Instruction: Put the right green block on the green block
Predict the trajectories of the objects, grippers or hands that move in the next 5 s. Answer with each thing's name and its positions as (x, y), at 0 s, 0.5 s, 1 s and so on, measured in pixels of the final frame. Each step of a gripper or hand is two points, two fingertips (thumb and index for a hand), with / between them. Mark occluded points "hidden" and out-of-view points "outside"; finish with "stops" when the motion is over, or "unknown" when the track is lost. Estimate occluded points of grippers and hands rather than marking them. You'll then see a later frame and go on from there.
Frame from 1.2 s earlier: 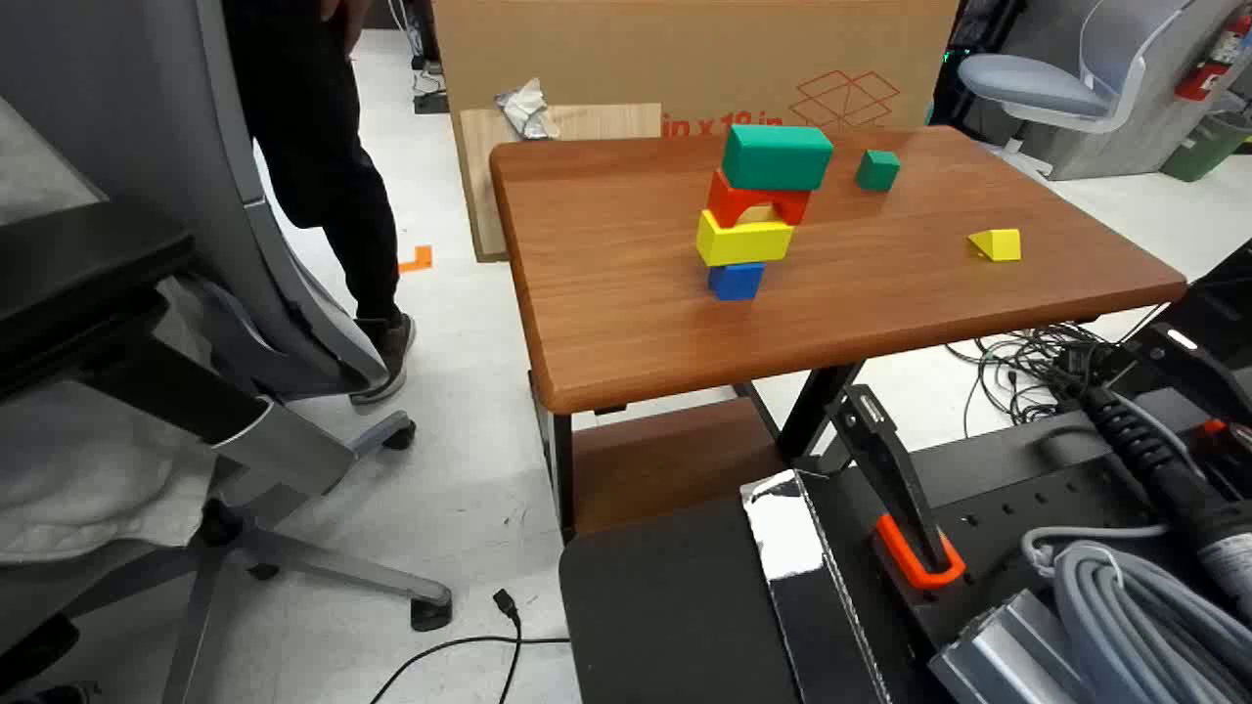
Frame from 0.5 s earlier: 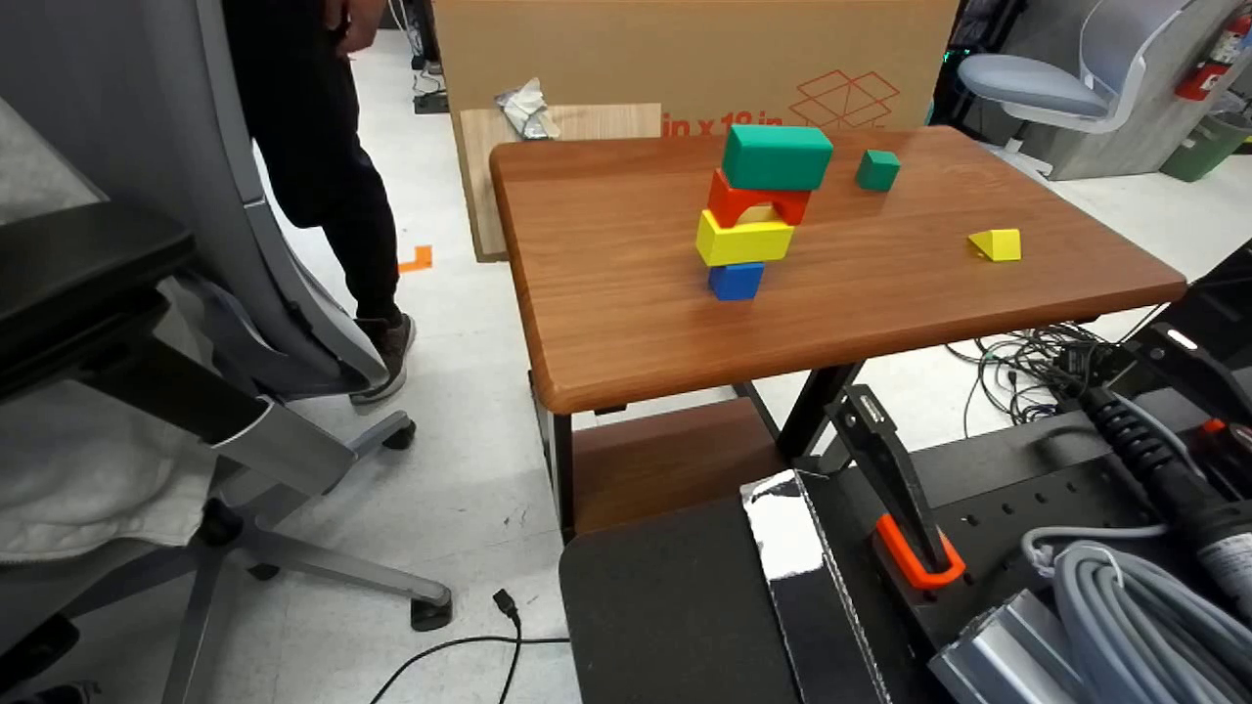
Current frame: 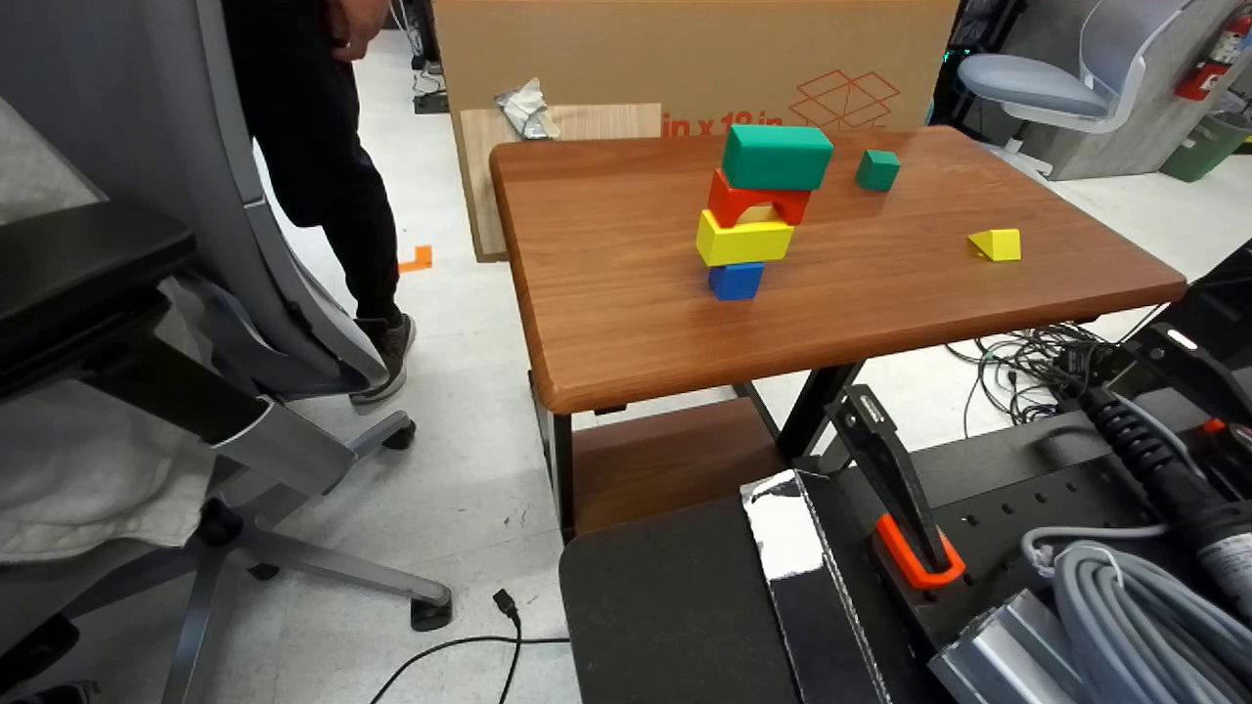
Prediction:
small green cube: (878, 170) (878, 170) (878, 170) (878, 170) (878, 170) (877, 170) (877, 170) (870, 135) (862, 88) (854, 40) (805, 34)
black robot gripper: outside outside (1127, 45)/(1221, 57) (1023, 96)/(1116, 106) (923, 144)/(1008, 150) (885, 160)/(957, 159) (847, 176)/(906, 168) (833, 146)/(886, 140) (828, 100)/(879, 99) (822, 54)/(871, 57) (770, 49)/(826, 51)
bystander's hand: (338, 39)/(336, 57) (333, 31)/(335, 55) (333, 25)/(340, 51) (335, 23)/(343, 48) (338, 27)/(346, 48) (344, 33)/(354, 51) (350, 39)/(362, 54) outside outside outside outside

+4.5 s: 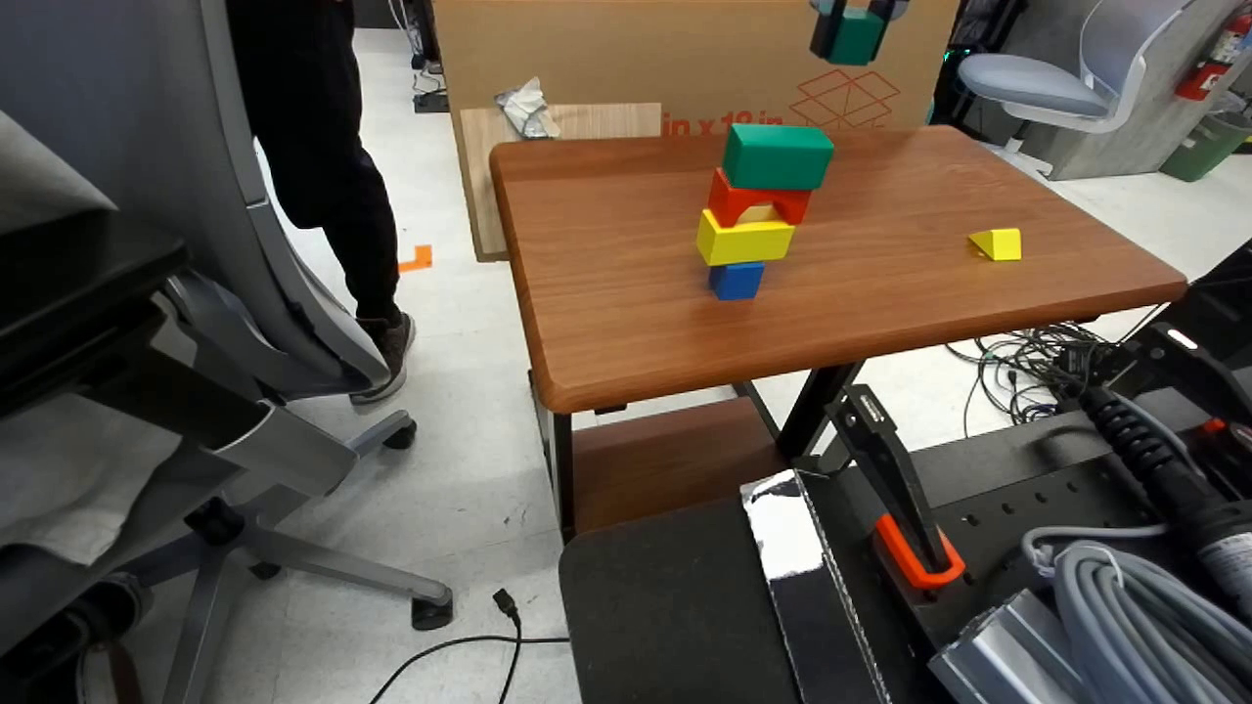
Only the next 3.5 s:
small green cube: (853, 37) (802, 33) (809, 51) (821, 68) (839, 68) (830, 70) (818, 83) (803, 103)
black robot gripper: (822, 51)/(871, 55) (767, 49)/(823, 51) (772, 68)/(831, 69) (782, 88)/(844, 88) (798, 88)/(863, 90) (789, 91)/(854, 91) (778, 103)/(843, 104) (759, 114)/(838, 114)

